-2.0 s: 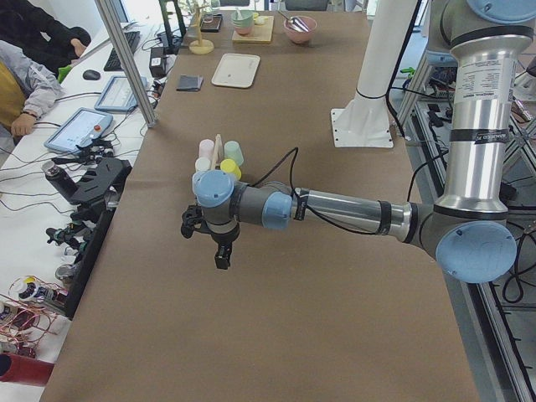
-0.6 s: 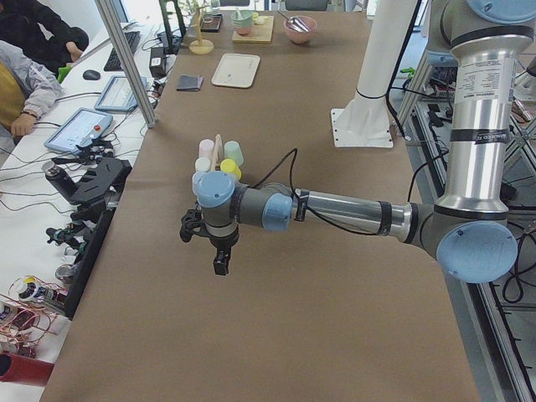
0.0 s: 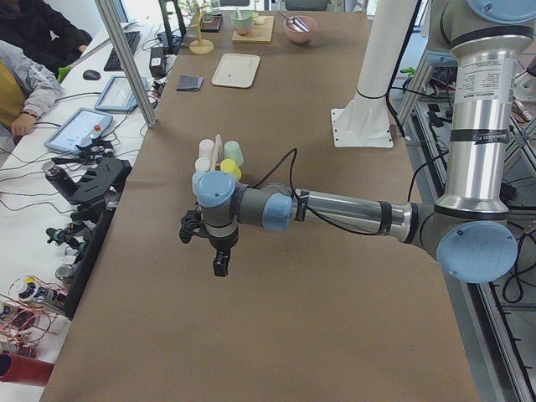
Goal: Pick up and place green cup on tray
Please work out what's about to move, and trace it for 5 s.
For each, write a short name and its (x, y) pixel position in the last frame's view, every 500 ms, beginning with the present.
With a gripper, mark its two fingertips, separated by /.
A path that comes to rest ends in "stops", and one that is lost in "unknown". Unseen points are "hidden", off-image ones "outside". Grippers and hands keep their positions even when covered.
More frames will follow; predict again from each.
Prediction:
robot's left gripper: (225, 274)/(232, 247) (224, 272)/(231, 245) (220, 257)/(228, 232) (219, 227)/(230, 206) (224, 203)/(240, 187) (218, 177)/(241, 169) (224, 155)/(247, 152) (233, 139)/(256, 144) (242, 139)/(264, 146) (243, 139)/(264, 148) (238, 136)/(255, 146)
robot's right gripper: (273, 2)/outside (273, 4)/outside (268, 6)/outside (255, 17)/(257, 11) (251, 29)/(255, 22) (249, 36)/(253, 30) (249, 46)/(252, 40) (250, 53)/(252, 46) (249, 56)/(250, 49) (246, 57)/(248, 52) (246, 57)/(247, 53)

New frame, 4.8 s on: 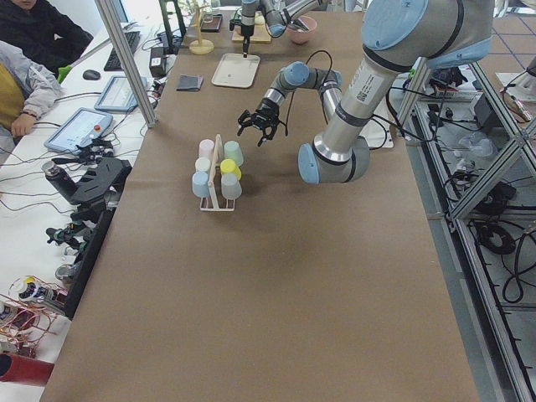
cream tray: (236, 70) (236, 70) (236, 70) (236, 70) (235, 71) (233, 71) (231, 72) (235, 83) (238, 95) (240, 105) (239, 113)
robot's left gripper: (240, 138)/(259, 147) (239, 138)/(255, 148) (237, 142)/(253, 152) (236, 148)/(250, 158) (234, 151)/(248, 160) (233, 153)/(247, 162) (231, 152)/(246, 162) (229, 151)/(244, 162) (228, 148)/(243, 160) (226, 153)/(241, 165) (224, 157)/(238, 168)
robot's right gripper: (246, 57)/(247, 53) (246, 57)/(246, 54) (246, 57)/(246, 54) (245, 57)/(246, 54) (245, 56)/(245, 56) (242, 56)/(242, 55) (238, 53)/(238, 53) (238, 57)/(238, 57) (243, 76)/(243, 75) (244, 86)/(244, 86) (243, 95)/(243, 95)

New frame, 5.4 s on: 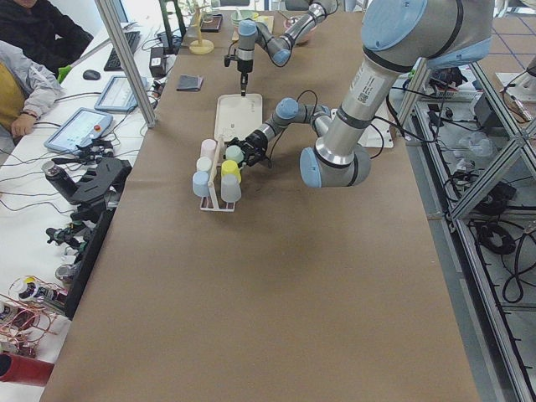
green cup: (234, 157) (236, 146) (237, 135) (241, 128) (241, 120) (239, 112) (236, 103) (237, 101) (241, 105) (241, 108) (240, 111)
robot's left gripper: (224, 159)/(236, 168) (225, 150)/(237, 158) (227, 137)/(240, 145) (233, 127)/(246, 136) (241, 124)/(253, 133) (239, 114)/(248, 119) (233, 107)/(239, 104) (228, 105)/(234, 99) (234, 109)/(238, 102) (236, 117)/(239, 109) (235, 118)/(237, 110)
robot's right gripper: (243, 98)/(243, 97) (245, 102)/(246, 102) (247, 104)/(247, 103) (242, 100)/(244, 95) (236, 75)/(239, 68) (241, 57)/(243, 48) (252, 37)/(252, 27) (255, 19)/(253, 8) (257, 3)/outside outside (263, 1)/outside

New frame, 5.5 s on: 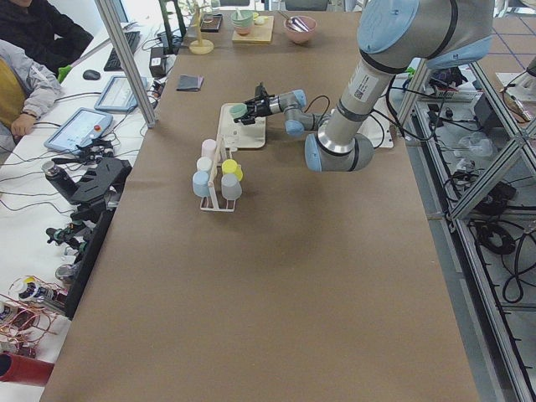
robot's left gripper: (234, 121)/(235, 112) (233, 121)/(235, 112) (234, 122)/(235, 113) (235, 124)/(237, 112) (236, 120)/(238, 107) (237, 113)/(240, 99) (223, 93)/(231, 83) (193, 107)/(205, 98) (167, 156)/(181, 144) (174, 216)/(186, 196) (216, 256)/(220, 229)

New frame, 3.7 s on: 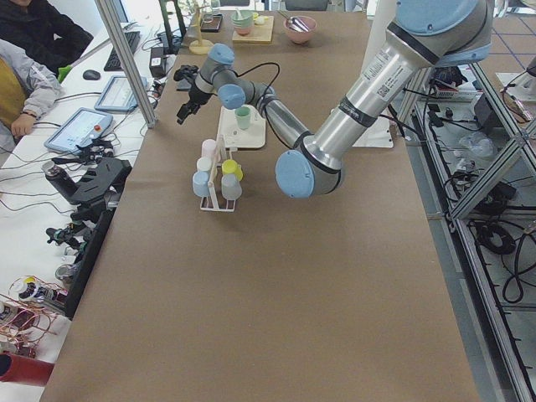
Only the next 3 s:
robot's left gripper: (182, 120)/(195, 111) (163, 177)/(178, 163) (188, 233)/(198, 210) (227, 268)/(230, 240) (249, 289)/(252, 259) (255, 304)/(259, 273) (256, 306)/(261, 275)

